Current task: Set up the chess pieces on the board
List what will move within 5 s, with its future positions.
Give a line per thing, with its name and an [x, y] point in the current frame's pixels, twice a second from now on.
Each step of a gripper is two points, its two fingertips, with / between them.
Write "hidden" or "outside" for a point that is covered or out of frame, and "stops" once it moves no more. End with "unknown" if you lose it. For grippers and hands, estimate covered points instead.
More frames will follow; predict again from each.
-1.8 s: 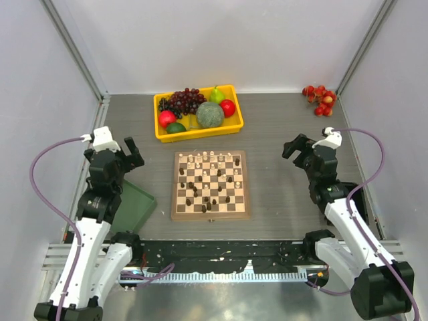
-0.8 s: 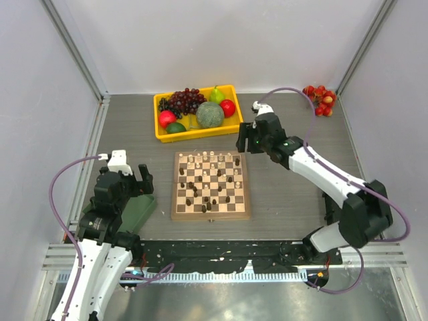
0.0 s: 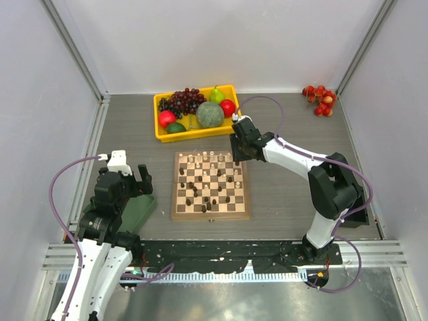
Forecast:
dark chess knight: [237, 162] [235, 162] hidden hidden hidden hidden hidden hidden [231, 206] stops
robot's right gripper: [234, 158]/[242, 157] [235, 160]/[237, 159] [237, 155]/[239, 154] [234, 174]/[236, 174] [228, 198]/[230, 197] [232, 205]/[234, 204] [230, 204]/[232, 203] [227, 204]/[235, 201] [221, 195]/[231, 191] [225, 198]/[231, 196] [223, 198]/[226, 197]

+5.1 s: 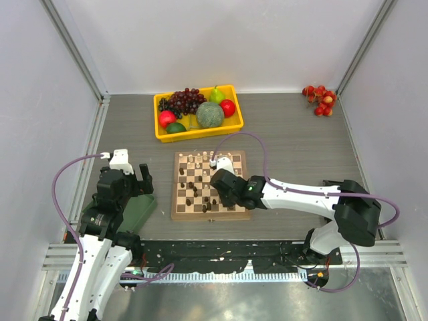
robot's right gripper: [222, 198]/[225, 197] [221, 204]/[224, 203] [219, 206]/[226, 203] [207, 202]/[216, 197] [206, 205]/[213, 201] [207, 204]/[211, 202] [208, 204]/[211, 202] [212, 205]/[214, 203] [213, 204]/[216, 203] [208, 204]/[216, 200] [196, 205]/[204, 198]

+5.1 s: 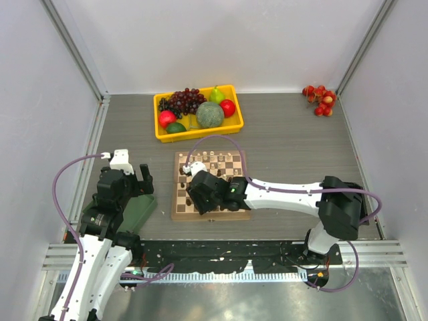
robot's left gripper: [126, 178]/[151, 177] [126, 178]/[151, 177] [127, 178]/[151, 177] [127, 178]/[151, 177] [127, 178]/[152, 177] [129, 184]/[153, 181] [127, 180]/[151, 173] [130, 172]/[154, 167] [129, 171]/[154, 167] [124, 169]/[150, 165] [123, 171]/[149, 167]
robot's right gripper: [196, 207]/[204, 201] [200, 209]/[207, 204] [202, 208]/[205, 205] [203, 205]/[206, 202] [200, 206]/[207, 201] [207, 176]/[223, 169] [226, 168]/[238, 166] [215, 164]/[224, 162] stops

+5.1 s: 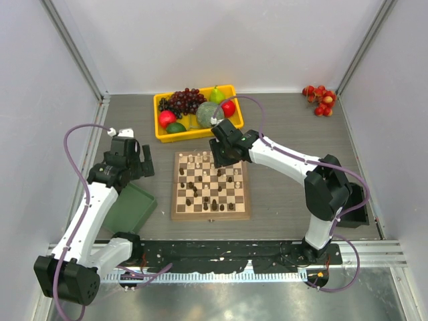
dark chess rook: [219, 173] [219, 173] [219, 173] [219, 172] hidden hidden hidden hidden hidden [238, 207] [238, 207]
robot's left gripper: [124, 173]/[149, 169] [127, 176]/[152, 172] [128, 176]/[152, 172] [128, 177]/[153, 172] [128, 177]/[153, 172] [125, 175]/[150, 171] [128, 177]/[153, 173] [129, 178]/[153, 173] [131, 179]/[155, 174] [134, 179]/[158, 174] [155, 174]/[174, 172]
robot's right gripper: [215, 166]/[224, 163] [215, 166]/[223, 163] [214, 173]/[221, 171] [217, 172]/[219, 171] [225, 170]/[228, 169] [239, 190]/[242, 189] [244, 197]/[247, 196] [236, 205]/[239, 204] [236, 205]/[239, 204] [233, 196]/[241, 194] [232, 181]/[240, 179]

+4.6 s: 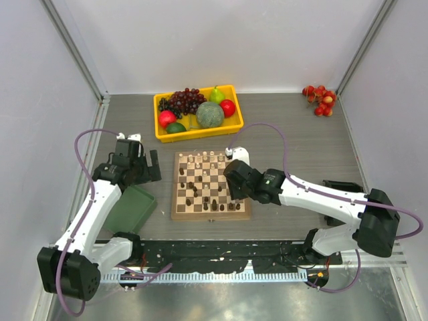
dark chess bishop: [188, 202] [188, 202] [188, 202] [188, 202] [188, 202] [191, 204] [195, 206] stops
robot's left gripper: [136, 179]/[159, 175] [158, 171]/[177, 170] [152, 171]/[173, 170] [123, 173]/[148, 167] [120, 175]/[145, 168] [121, 176]/[145, 169] [121, 178]/[146, 171] [123, 179]/[147, 172] [123, 179]/[147, 172] [134, 176]/[156, 172] [160, 165]/[178, 164]
robot's right gripper: [231, 191]/[239, 188] [232, 179]/[241, 177] [214, 179]/[222, 176] [183, 195]/[191, 190] [183, 199]/[190, 194] [186, 203]/[189, 200] [193, 205]/[195, 203] [195, 207]/[197, 205] [193, 207]/[200, 200] [201, 179]/[210, 174] [207, 177]/[216, 173]

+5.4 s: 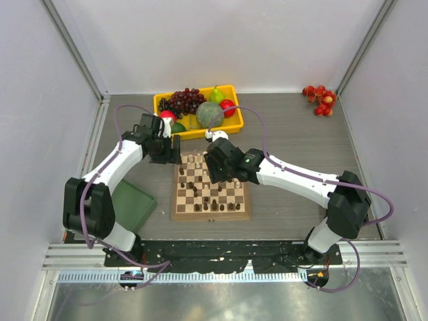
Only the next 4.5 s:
dark chess knight: [181, 171] [181, 171] [181, 171] [182, 171] [182, 171] [180, 175] [179, 186] [184, 202] [188, 204] [189, 206]
robot's left gripper: [167, 162]/[181, 162] [176, 166]/[185, 167] [178, 167]/[185, 167] [179, 168]/[186, 169] [181, 169]/[184, 169] [179, 165]/[181, 166] [179, 187]/[181, 187] [184, 197]/[185, 197] [187, 200]/[188, 201] [188, 202]/[189, 203]

